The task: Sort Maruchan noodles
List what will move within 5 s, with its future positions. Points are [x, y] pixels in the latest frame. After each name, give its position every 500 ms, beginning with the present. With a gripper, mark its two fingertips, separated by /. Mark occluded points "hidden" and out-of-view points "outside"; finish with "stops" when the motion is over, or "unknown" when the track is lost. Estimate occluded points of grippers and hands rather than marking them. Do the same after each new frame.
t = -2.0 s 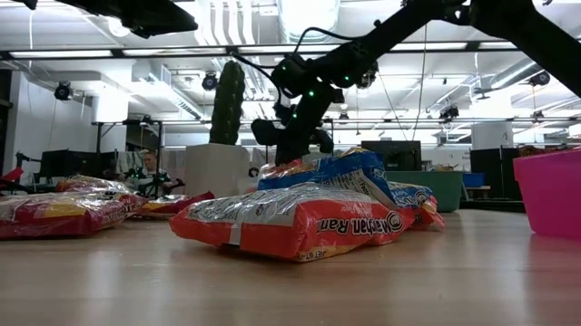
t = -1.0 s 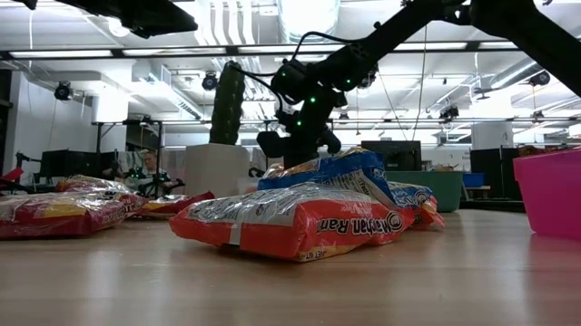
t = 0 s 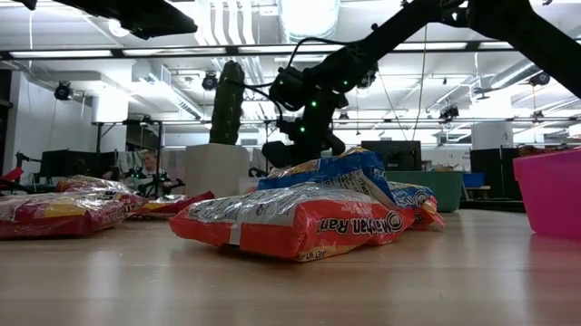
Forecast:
orange ramen packet: [294, 182] [294, 180] [294, 179] [294, 179] [294, 179] [293, 180] [291, 177] [277, 171] stops
robot's left gripper: [196, 30]/[193, 25] [195, 28]/[192, 24] [193, 29]/[191, 25] [193, 30]/[191, 25] [193, 31]/[190, 27] [193, 30]/[190, 26] [193, 29]/[191, 24] [193, 28]/[191, 25] [193, 30]/[190, 26] [192, 39]/[190, 32] [213, 43]/[211, 30]
robot's right gripper: [296, 179]/[296, 179] [297, 164]/[306, 162] [287, 131]/[301, 136] [291, 140]/[297, 149] [287, 154]/[294, 163] [283, 166]/[291, 172] [279, 165]/[279, 165] [264, 151]/[264, 151] [270, 162]/[271, 161] [278, 131]/[284, 129] [274, 63]/[278, 72]

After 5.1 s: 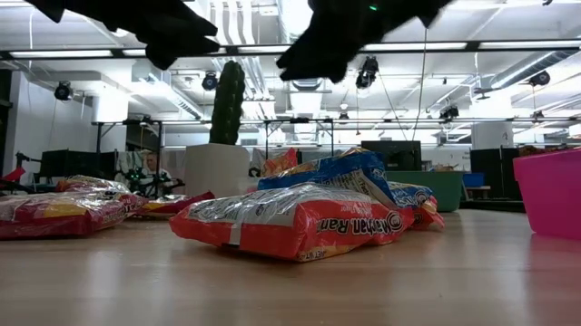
robot's left gripper: [218, 47]/[216, 34] [236, 56]/[234, 46] [254, 70]/[252, 62] [277, 93]/[277, 84] [280, 91]/[279, 80] [275, 100]/[273, 90] [263, 120]/[261, 113] [254, 133]/[253, 129] [258, 124]/[258, 118] [278, 136]/[280, 132] [275, 185]/[277, 186]
robot's right gripper: [280, 65]/[283, 76] [331, 112]/[330, 130] [347, 155]/[357, 167] [346, 161]/[357, 169] [356, 150]/[369, 158] [369, 151]/[374, 159] [377, 163]/[377, 165] [347, 176]/[343, 171] [343, 123]/[346, 126] [366, 163]/[378, 176] [339, 167]/[359, 191]

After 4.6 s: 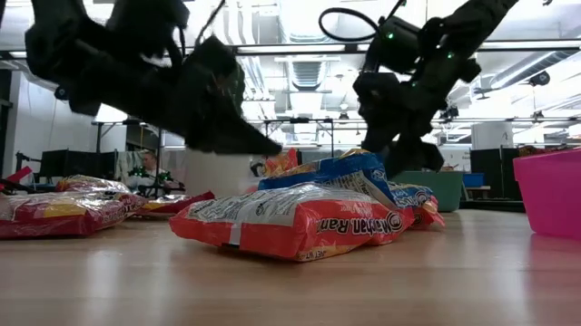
blue ramen packet: hidden hidden hidden hidden hidden [330, 148] [380, 160] [380, 172] [373, 176] stops
robot's left gripper: [278, 152]/[279, 150] [275, 189]/[276, 190] [273, 202]/[274, 203] [273, 202]/[274, 203] [272, 195]/[273, 195] [255, 119]/[255, 119] [250, 67]/[250, 65] [256, 81]/[256, 80] [260, 85]/[261, 84] [261, 84]/[261, 83] [259, 80]/[259, 78]
robot's right gripper: [361, 166]/[374, 181] [338, 172]/[360, 196] [306, 166]/[326, 200] [306, 173]/[316, 192] [306, 158]/[307, 160] [334, 119]/[334, 120] [380, 145]/[381, 145] [377, 162]/[378, 162] [355, 161]/[365, 163] [354, 177]/[365, 178] [356, 136]/[370, 140]

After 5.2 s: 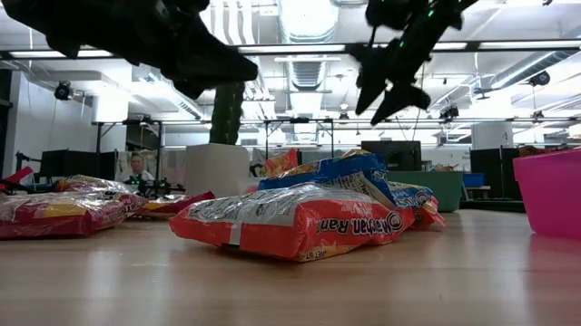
blue ramen packet: [330, 180] [330, 180] [325, 181] [317, 183] [326, 195] [328, 197] [328, 197] [328, 197] [340, 199] stops
orange ramen packet with white label: [290, 222] [290, 222] [287, 223] [280, 224] stops
blue ramen packet: [389, 199] [389, 199] [379, 197] [366, 194] [379, 199] [380, 200] [380, 200] [380, 200] [382, 200] [382, 199] [377, 203]
orange ramen packet: [402, 211] [402, 211] [394, 211] [377, 205] [385, 207] [386, 208] [386, 208] [386, 208] [385, 207] [382, 206] [359, 181]
robot's left gripper: [255, 74]/[254, 70] [252, 68]/[251, 64] [252, 67]/[251, 64] [253, 64]/[252, 61] [260, 39]/[258, 36] [267, 60]/[266, 59] [310, 161]/[309, 162] [317, 205]/[318, 207] [321, 213]/[321, 215] [321, 213]/[321, 215] [314, 192]/[314, 194]
robot's right gripper: [357, 115]/[370, 124] [406, 153]/[417, 162] [391, 197]/[402, 201] [378, 202]/[382, 204] [369, 141]/[369, 141] [399, 132]/[399, 132] [406, 174]/[421, 184] [393, 176]/[419, 197] [375, 194]/[401, 216] [350, 194]/[367, 215] [354, 194]/[355, 196]

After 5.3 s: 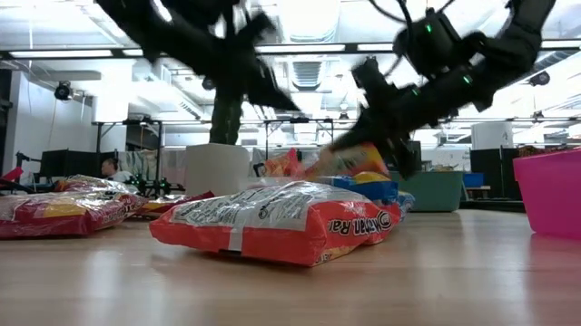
orange ramen packet: [346, 166] [291, 141] [271, 163] [273, 176] [277, 175] [279, 175] [279, 183] stops
robot's left gripper: [300, 109]/[300, 110] [247, 1]/[247, 1] [218, 6]/[219, 6] [218, 6]/[218, 6] [218, 6]/[218, 6] [218, 6]/[218, 6] [218, 6]/[218, 6] [211, 49]/[211, 47] [187, 132]/[187, 130] [193, 166]/[191, 165] [198, 190]/[196, 200]
robot's right gripper: [331, 151]/[332, 153] [287, 113]/[288, 114] [266, 145]/[267, 146] [269, 170]/[273, 171] [282, 146]/[293, 147] [285, 165]/[286, 165] [285, 180]/[285, 180] [302, 114]/[302, 114] [350, 105]/[350, 105] [369, 108]/[369, 108] [366, 112]/[366, 112]

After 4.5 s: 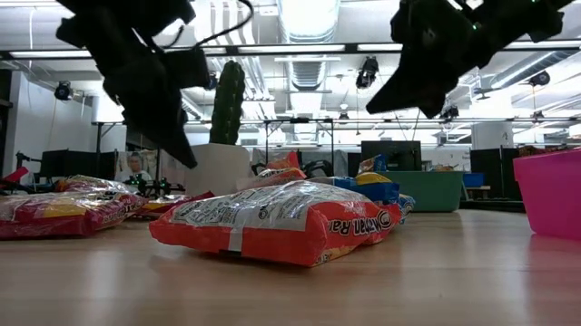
dark red ramen packet: [171, 206] [170, 208] [169, 210] [172, 206] [221, 178] hidden hidden hidden hidden [241, 194] [240, 191]
robot's left gripper: [193, 166]/[191, 165] [198, 190]/[196, 200] [207, 206]/[206, 218] [209, 210]/[209, 210] [250, 155]/[250, 155] [257, 145]/[257, 145] [215, 187]/[215, 187] [201, 212]/[201, 212] [202, 217]/[202, 217] [206, 215]/[206, 215] [207, 214]/[207, 214]
robot's right gripper: [369, 108]/[369, 108] [366, 112]/[366, 112] [364, 110]/[364, 110] [361, 106]/[361, 106] [355, 94]/[356, 101] [302, 150]/[309, 149] [288, 166]/[303, 171] [279, 161]/[304, 181] [263, 193]/[292, 216] [220, 165]/[236, 190] [221, 192]/[223, 194]

